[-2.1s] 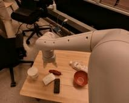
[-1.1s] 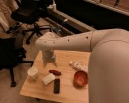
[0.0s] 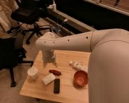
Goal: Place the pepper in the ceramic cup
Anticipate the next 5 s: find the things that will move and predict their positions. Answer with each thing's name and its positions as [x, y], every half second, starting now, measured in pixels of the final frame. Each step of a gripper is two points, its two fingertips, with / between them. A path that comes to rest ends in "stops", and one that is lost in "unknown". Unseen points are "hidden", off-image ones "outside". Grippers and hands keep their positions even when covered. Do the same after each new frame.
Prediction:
robot's right gripper: [45, 67]/[58, 66] [45, 67]/[58, 66] [44, 63]/[57, 62] [42, 55]/[55, 52] [44, 58]/[56, 51] [43, 60]/[54, 52] [43, 63]/[51, 53] [49, 64]/[56, 54] [54, 67]/[59, 57] [54, 70]/[59, 60] [54, 72]/[58, 63]

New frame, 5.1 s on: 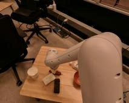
red pepper: [55, 73] [55, 73] [55, 72] [56, 72] [57, 70] [56, 69] [49, 66] [36, 66] [28, 67] [25, 68] [28, 69]
robot's right gripper: [53, 73]/[58, 63] [53, 74]/[57, 64] [53, 74]/[58, 65] [55, 73]/[58, 67] [56, 71]/[58, 67] [56, 70]/[58, 66] [49, 67]/[51, 63] [34, 68]/[37, 63] [25, 69]/[27, 63] [25, 71]/[27, 65] [26, 73]/[30, 63]

